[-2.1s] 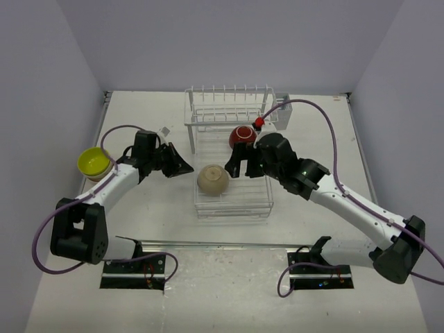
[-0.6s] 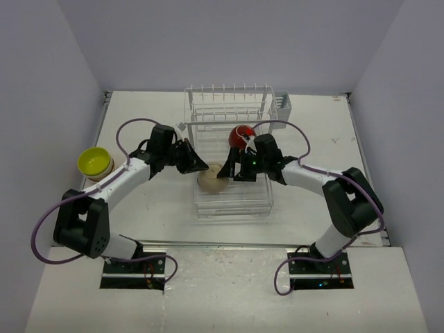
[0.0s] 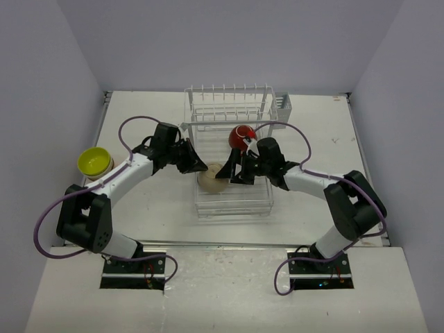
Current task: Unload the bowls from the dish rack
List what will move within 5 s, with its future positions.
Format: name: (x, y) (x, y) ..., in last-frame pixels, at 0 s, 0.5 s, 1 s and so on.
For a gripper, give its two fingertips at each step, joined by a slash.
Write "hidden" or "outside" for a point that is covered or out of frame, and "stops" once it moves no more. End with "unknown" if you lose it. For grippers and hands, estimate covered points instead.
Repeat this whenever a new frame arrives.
robot's right gripper: (216, 176)/(230, 181) (218, 173)/(233, 179) (217, 172)/(232, 179) (214, 174)/(230, 183) (213, 174)/(229, 183) (213, 176)/(227, 183) (213, 178)/(226, 184) (214, 179)/(225, 184) stops

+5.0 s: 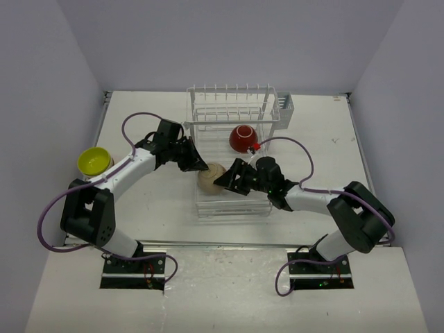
tan bowl: (212, 178) (212, 178) (212, 176) (211, 174) (211, 174) (211, 174) (211, 174) (214, 175) (234, 188) (239, 166) (240, 166)
robot's left gripper: (208, 168)/(208, 168) (208, 168)/(208, 168) (208, 168)/(208, 168) (207, 166)/(209, 165) (204, 167)/(208, 165) (204, 166)/(209, 164) (204, 166)/(208, 164) (202, 165)/(208, 162) (203, 175)/(209, 172) stops
robot's right gripper: (214, 182)/(223, 186) (215, 179)/(224, 183) (215, 177)/(224, 181) (214, 173)/(223, 178) (214, 174)/(223, 178) (214, 174)/(223, 178) (214, 174)/(222, 178) (214, 172)/(221, 175) (202, 159)/(204, 160) (202, 164)/(206, 166) (211, 155)/(220, 155)

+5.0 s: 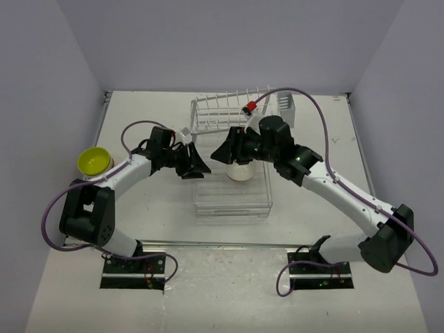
tan bowl: (240, 166) (240, 166) (241, 166) (249, 168) (252, 166) (250, 167) (252, 159) (280, 155) (325, 167) (331, 164) (330, 167)
robot's left gripper: (203, 176)/(210, 172) (203, 175)/(210, 170) (202, 175)/(210, 170) (200, 173)/(209, 168) (200, 173)/(209, 167) (201, 171)/(209, 166) (201, 171)/(210, 165) (201, 167)/(210, 162) (199, 164)/(207, 159) stops
robot's right gripper: (212, 156)/(222, 155) (228, 178)/(241, 176) (228, 182)/(239, 178) (236, 172)/(236, 172) (237, 173)/(237, 173) (232, 180)/(232, 180) (226, 159)/(227, 159) (273, 150)/(273, 150) (314, 161)/(314, 161) (320, 157)/(321, 157) (317, 160)/(322, 162)

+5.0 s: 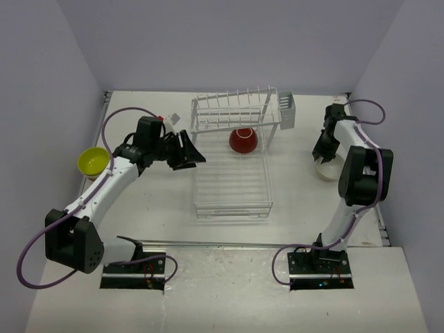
robot's left gripper: (196, 164)/(205, 159) (196, 164)/(205, 159) (195, 163)/(202, 160) (190, 162)/(190, 162) (188, 165)/(188, 165) stops
robot's right gripper: (317, 160)/(322, 163) (313, 156)/(328, 162) (306, 143)/(321, 149) (289, 144)/(289, 144) (269, 155)/(269, 155) (258, 139)/(258, 139) (255, 139)/(255, 139) (248, 142)/(248, 142) (240, 148)/(240, 148) (241, 147)/(241, 147) (245, 137)/(245, 137)

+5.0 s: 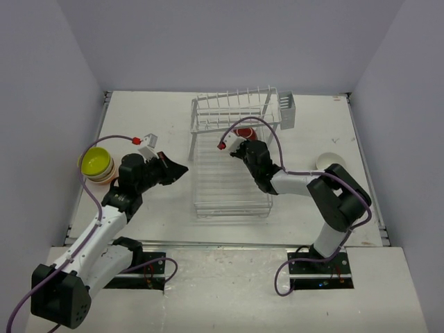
red bowl: (243, 139) (243, 139) (243, 139) (242, 139) (243, 139) (243, 138) (244, 140) (245, 149) (237, 160) (230, 173) (216, 186)
robot's right gripper: (245, 138)/(245, 138) (245, 133)/(245, 133) (248, 132)/(248, 132) (248, 131)/(248, 131) (245, 131)/(245, 131) (242, 131)/(242, 131) (243, 132)/(243, 132) (242, 143)/(242, 142) (232, 155)/(232, 155) (224, 169)/(224, 169) (209, 181)/(209, 181)

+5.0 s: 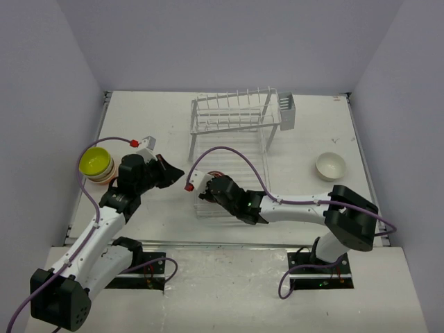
robot's left gripper: (183, 171)/(183, 171) (183, 169)/(183, 169) (186, 148)/(188, 148) (194, 160)/(196, 158) (201, 181)/(201, 181) (201, 186)/(201, 186) (200, 188)/(200, 188) stops
robot's right gripper: (209, 181)/(209, 181) (207, 176)/(210, 171) (228, 156)/(256, 148) (232, 200)/(254, 196) (223, 194)/(242, 192) (220, 189)/(237, 190) (220, 192)/(237, 194) (217, 192)/(233, 194) (214, 190)/(230, 192) stops

